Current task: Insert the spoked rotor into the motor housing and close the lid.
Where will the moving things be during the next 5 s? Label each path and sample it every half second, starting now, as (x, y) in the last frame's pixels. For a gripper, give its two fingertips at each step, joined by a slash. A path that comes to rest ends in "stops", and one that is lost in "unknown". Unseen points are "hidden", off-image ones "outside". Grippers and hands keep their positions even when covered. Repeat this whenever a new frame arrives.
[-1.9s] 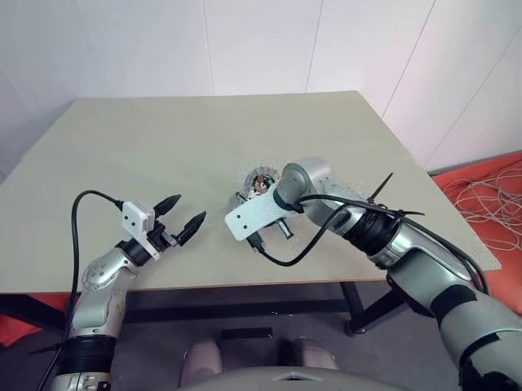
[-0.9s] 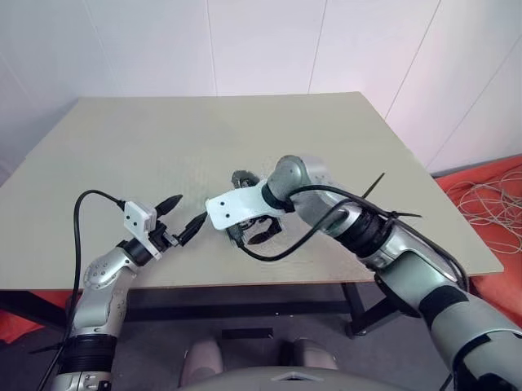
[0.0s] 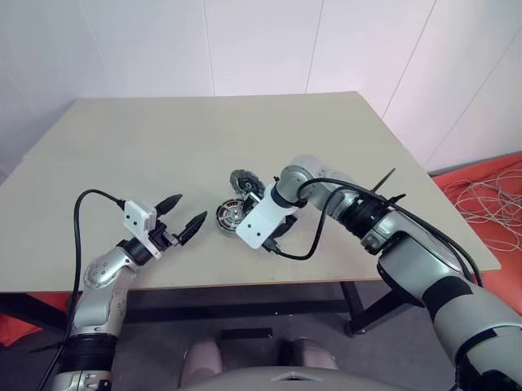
spoked rotor: (233, 214) (235, 212) (240, 208) (248, 205) (248, 214) (248, 216) (247, 219) (248, 220) (250, 219) (249, 220) hidden
grey motor housing with hinged lid: (240, 204) (242, 203) (246, 200) (254, 198) (254, 207) (254, 209) (254, 211) (255, 213) (255, 213) (251, 217) (249, 222)
left gripper: (183, 194)/(207, 211) (182, 194)/(207, 211) (182, 194)/(207, 210) (183, 192)/(208, 209) (184, 191)/(209, 208) (185, 191)/(210, 208) (186, 191)/(211, 209) (180, 197)/(204, 215) (172, 204)/(196, 222) (171, 205)/(195, 223) (176, 201)/(201, 219)
right gripper: (243, 206)/(263, 239) (241, 209)/(252, 226) (241, 208)/(245, 214) (246, 205)/(251, 212) (244, 213)/(248, 219) (236, 180)/(238, 198) (228, 147)/(228, 178) (268, 142)/(273, 168) (287, 177)/(292, 184) (253, 201)/(254, 203) (245, 215)/(246, 217)

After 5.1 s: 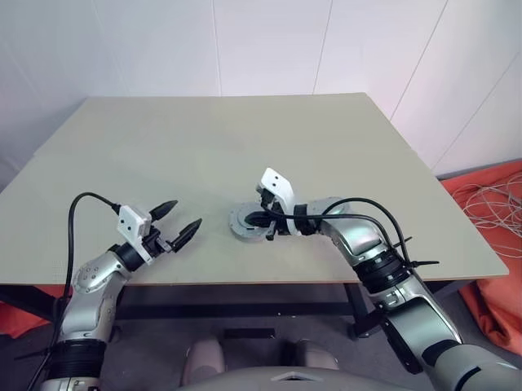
left gripper: (178, 200)/(202, 218) (179, 199)/(203, 217) (179, 197)/(203, 215) (178, 200)/(202, 218) (178, 198)/(202, 216) (178, 196)/(202, 215) (179, 196)/(204, 214) (180, 196)/(205, 214) (180, 195)/(206, 214) (181, 197)/(206, 215) (192, 201)/(201, 209)
right gripper: (245, 218)/(245, 220) (249, 200)/(245, 207) (253, 199)/(249, 225) (245, 204)/(245, 236) (245, 201)/(245, 231) stops

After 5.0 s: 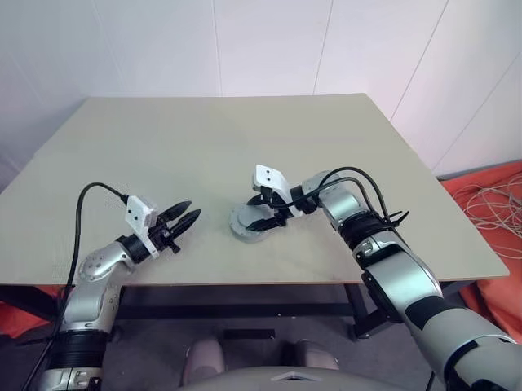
grey motor housing with hinged lid: (249, 222) (249, 222) (249, 223) (251, 224) (251, 224) (251, 224) (251, 222) (248, 216) (245, 207) (242, 190) (229, 187)
left gripper: (192, 201)/(201, 209) (220, 203)/(223, 204) (232, 210)/(234, 211) (235, 210)/(237, 212) (237, 209)/(239, 212) (239, 210)/(241, 212) (238, 209)/(239, 211) (231, 202)/(233, 204) (210, 186)/(212, 192) (213, 182)/(215, 199) (225, 182)/(226, 209)
right gripper: (246, 204)/(245, 228) (246, 204)/(244, 229) (249, 199)/(247, 224) (256, 192)/(253, 216) (269, 187)/(266, 205) (269, 205)/(282, 222) (258, 212)/(270, 231) (261, 212)/(267, 223) (260, 204)/(266, 214) (258, 187)/(263, 198) (247, 183)/(253, 194)

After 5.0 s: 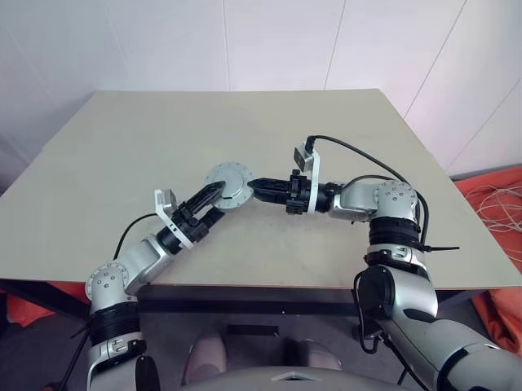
grey motor housing with hinged lid: (229, 187) (223, 194) (221, 189) (224, 195) (157, 159) (135, 167) (130, 180) (125, 193) (127, 197) (127, 197) (115, 200)
left gripper: (225, 182)/(226, 209) (228, 182)/(223, 204) (225, 178)/(221, 200) (229, 184)/(223, 204) (157, 148)/(161, 165) (132, 153)/(137, 173) (124, 164)/(130, 184) (116, 174)/(122, 195) (122, 187)/(129, 204) (188, 173)/(178, 204) (161, 187)/(184, 201)
right gripper: (247, 183)/(253, 194) (241, 190)/(248, 200) (240, 186)/(246, 196) (237, 186)/(247, 205) (267, 202)/(268, 204) (266, 202)/(268, 204) (267, 200)/(269, 203) (268, 199)/(269, 201) (268, 199)/(269, 201) (276, 202)/(277, 204) (303, 187)/(290, 209)

